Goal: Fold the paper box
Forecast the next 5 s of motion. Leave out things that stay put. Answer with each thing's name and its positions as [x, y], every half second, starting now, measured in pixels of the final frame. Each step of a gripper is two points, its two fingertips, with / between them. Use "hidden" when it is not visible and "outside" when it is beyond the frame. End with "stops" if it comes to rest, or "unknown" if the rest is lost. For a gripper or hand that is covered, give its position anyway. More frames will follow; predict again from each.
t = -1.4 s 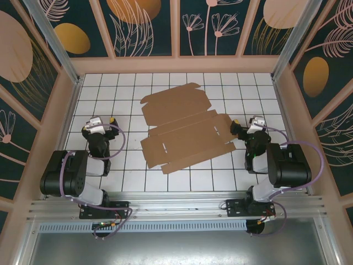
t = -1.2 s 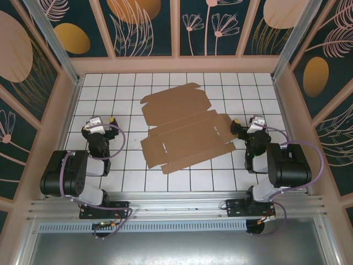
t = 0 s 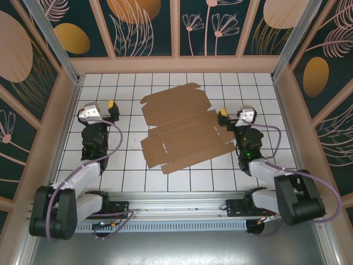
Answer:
brown cardboard box blank: [185, 129] [185, 129] [185, 129] [185, 129] [183, 128] [182, 126] [181, 124] [182, 123] [203, 98] [215, 84] [202, 105]
robot's left gripper: [88, 106]/[109, 101] [100, 93]/[121, 87] [139, 128]/[156, 124] [149, 143]/[159, 140] [148, 144]/[157, 142] [147, 144]/[155, 141] [146, 143]/[154, 141] [145, 143]/[154, 140] [137, 120]/[153, 115] [121, 115]/[139, 109] [93, 106]/[113, 95]
robot's right gripper: [224, 108]/[245, 106] [203, 85]/[225, 84] [226, 110]/[236, 120] [233, 130]/[239, 142] [232, 127]/[235, 138] [230, 122]/[230, 131] [227, 124]/[228, 128] [228, 125]/[228, 126] [246, 92]/[246, 92] [189, 47]/[189, 47] [151, 132]/[162, 119]

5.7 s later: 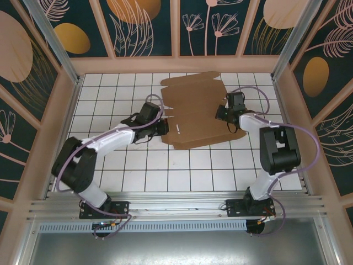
brown cardboard box blank: [200, 112] [200, 112] [174, 117] [160, 122] [161, 122] [166, 121] [164, 124] [164, 126] [162, 136] [165, 137] [167, 137]
robot's left gripper: [166, 128]/[167, 128] [173, 131]/[173, 131] [155, 120]/[155, 120] [158, 110]/[158, 110] [153, 135]/[153, 134] [152, 127]/[152, 127] [156, 117]/[157, 117] [154, 114]/[154, 114] [150, 119]/[151, 119] [156, 118]/[157, 118] [161, 118]/[161, 118]
robot's right gripper: [220, 112]/[220, 112] [229, 119]/[229, 119] [203, 133]/[204, 133] [186, 119]/[187, 119] [188, 109]/[188, 109] [200, 122]/[200, 122] [173, 146]/[173, 146] [190, 119]/[190, 119] [188, 138]/[188, 138] [200, 108]/[207, 111] [209, 107]/[215, 111]

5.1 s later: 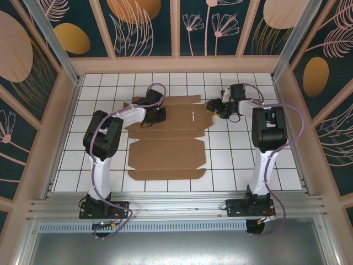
robot's left gripper: [161, 118]/[161, 118] [162, 118]/[162, 118] [161, 118]/[162, 118] [162, 118]/[162, 118] [162, 118]/[162, 118] [162, 118]/[162, 118] [172, 119]/[172, 119] [160, 103]/[163, 102] [124, 107]/[134, 104] [123, 115]/[132, 113] [132, 117]/[134, 116]
robot's right gripper: [207, 109]/[213, 113] [202, 108]/[207, 112] [204, 114]/[206, 115] [201, 111]/[202, 112] [189, 104]/[194, 107] [197, 105]/[204, 109] [201, 96]/[204, 97] [190, 114]/[190, 114] [183, 119]/[183, 119] stops

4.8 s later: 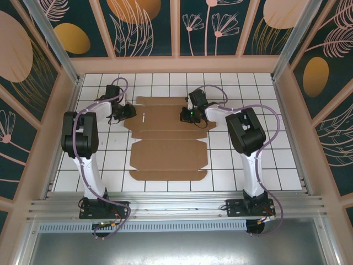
brown cardboard box blank: [169, 138] [169, 136] [170, 136] [171, 136] [171, 136] [171, 136] [171, 136] [174, 134] [174, 134] [174, 134] [166, 127]
robot's left gripper: [128, 116]/[134, 114] [133, 112]/[133, 112] [142, 110]/[146, 109] [148, 111]/[156, 109] [151, 114]/[160, 112] [132, 96]/[143, 95] [149, 98]/[157, 96] [147, 111]/[155, 109] [164, 114]/[170, 113] [163, 127]/[168, 127] [160, 116]/[164, 115]
robot's right gripper: [182, 119]/[182, 119] [181, 117]/[181, 117] [181, 117]/[181, 117] [181, 117]/[181, 117] [181, 117]/[181, 117] [181, 116]/[181, 117] [181, 116]/[182, 117] [196, 106]/[199, 107] [202, 74]/[210, 77] [201, 94]/[204, 95] [210, 109]/[212, 110]

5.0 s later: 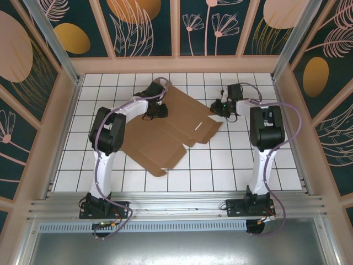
brown cardboard box blank: [166, 127] [163, 122] [162, 120] [162, 120] [162, 120] [164, 120] [164, 120] [164, 121] [165, 119] [167, 115] [158, 117]
robot's left gripper: [160, 115]/[164, 115] [159, 113]/[162, 112] [155, 122]/[157, 122] [155, 122]/[157, 122] [155, 122]/[157, 121] [155, 122]/[157, 121] [157, 123]/[159, 122] [157, 123]/[159, 122] [158, 122]/[160, 122] [158, 120]/[159, 120] [161, 121]/[161, 120]
robot's right gripper: [211, 110]/[212, 111] [209, 103]/[216, 106] [200, 101]/[207, 103] [197, 104]/[199, 104] [190, 105]/[190, 105] [196, 104]/[198, 103] [193, 109]/[196, 110] [198, 112]/[198, 112] [200, 107]/[201, 107] [201, 101]/[201, 101] [183, 97]/[183, 97]

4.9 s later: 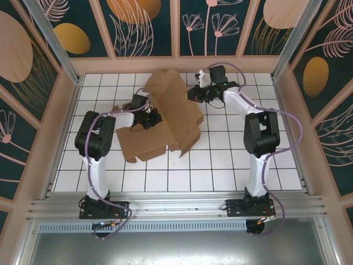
brown cardboard box blank: [159, 116] [152, 119] [149, 119] [151, 117] [158, 118] [160, 119] [161, 119] [165, 124] [169, 120] stops
robot's left gripper: [161, 121]/[161, 121] [162, 120]/[162, 120] [162, 120]/[162, 120] [162, 121]/[162, 121] [162, 116]/[162, 116] [156, 113]/[156, 112] [155, 126]/[155, 126] [165, 133]/[165, 133] [170, 122]/[170, 122] [167, 125]/[168, 125] [165, 128]/[165, 128]
robot's right gripper: [186, 98]/[187, 98] [168, 99]/[169, 100] [158, 106]/[160, 106] [165, 103]/[167, 104] [193, 107]/[197, 109] [197, 101]/[202, 102] [183, 126]/[184, 126] [190, 114]/[193, 115] [202, 103]/[207, 105] [221, 95]/[227, 99] [212, 104]/[217, 107]

